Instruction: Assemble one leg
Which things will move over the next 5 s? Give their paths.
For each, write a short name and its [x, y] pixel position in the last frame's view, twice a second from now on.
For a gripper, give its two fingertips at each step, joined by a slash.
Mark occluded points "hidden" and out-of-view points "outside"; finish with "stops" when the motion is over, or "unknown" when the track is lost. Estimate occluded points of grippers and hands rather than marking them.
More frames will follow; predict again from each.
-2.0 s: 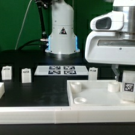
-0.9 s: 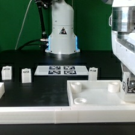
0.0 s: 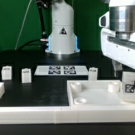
gripper: [121, 78]/outside [117, 80]/outside [117, 81]/outside [119, 82]/outside [124, 82]/outside [123, 82]/outside [124, 81]/[133, 85] [126, 81]/[131, 85] [128, 80]/[129, 85] [125, 78]/[133, 88] [119, 79]/outside

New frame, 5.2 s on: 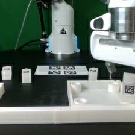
gripper: [118, 79]/outside [117, 81]/outside [121, 82]/outside [123, 82]/outside [124, 81]/[134, 84] [126, 80]/[131, 85] [129, 80]/[129, 85] [125, 79]/[131, 88] [120, 79]/outside [118, 81]/outside [115, 83]/outside

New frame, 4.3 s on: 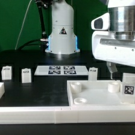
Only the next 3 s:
gripper: [118, 79]/outside [115, 82]/outside [120, 83]/outside [122, 83]/[134, 84] [122, 82]/[132, 85] [126, 82]/[130, 85] [127, 81]/[127, 85]

